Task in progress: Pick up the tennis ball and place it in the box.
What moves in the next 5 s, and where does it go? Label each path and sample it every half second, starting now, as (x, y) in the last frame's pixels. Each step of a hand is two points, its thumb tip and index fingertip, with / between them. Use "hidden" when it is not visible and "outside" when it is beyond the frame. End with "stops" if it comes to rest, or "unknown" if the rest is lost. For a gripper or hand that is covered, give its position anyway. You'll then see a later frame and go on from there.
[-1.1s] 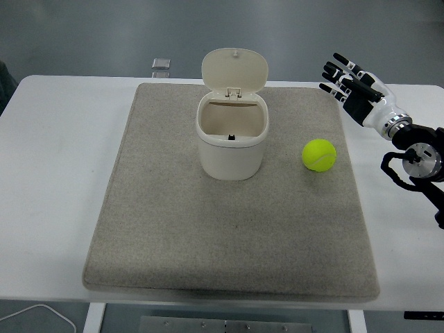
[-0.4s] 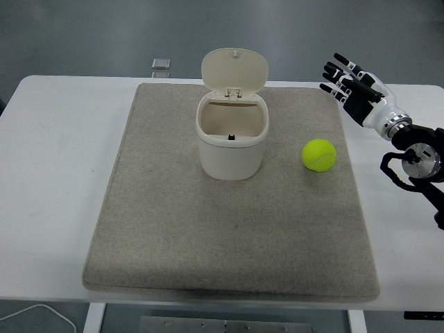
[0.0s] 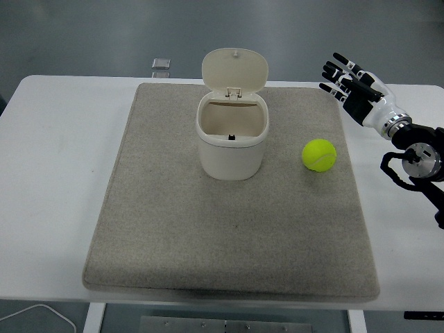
yellow tennis ball: (319, 155) (319, 155) (319, 155) (319, 155) (319, 155) (319, 155) (319, 155) (319, 155) (319, 148) (316, 129) (291, 111)
black and white robot hand: (343, 81)/(334, 54) (345, 80)/(338, 53) (338, 82)/(331, 51) (325, 94)/(322, 59) (315, 119)/(313, 81) (325, 148)/(310, 106) (324, 167)/(306, 126) (319, 173)/(303, 137) (313, 167)/(300, 139) (311, 148)/(297, 119) (287, 133)/(268, 101)

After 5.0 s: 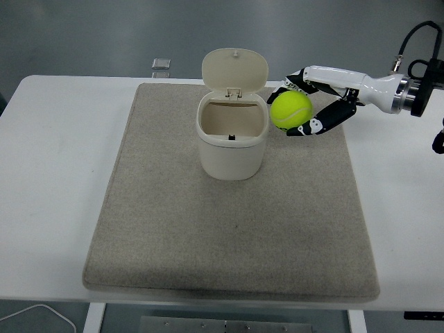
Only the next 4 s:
yellow tennis ball: (291, 111) (259, 102) (249, 114) (242, 133) stops
black and white robot hand: (287, 133)/(268, 101) (256, 124)/(236, 93) (253, 126)/(230, 93) (260, 129)/(233, 93) (294, 125)/(268, 87) (301, 95)/(297, 58) (330, 80)/(316, 45) (334, 78)/(320, 56) (346, 73)/(334, 51)

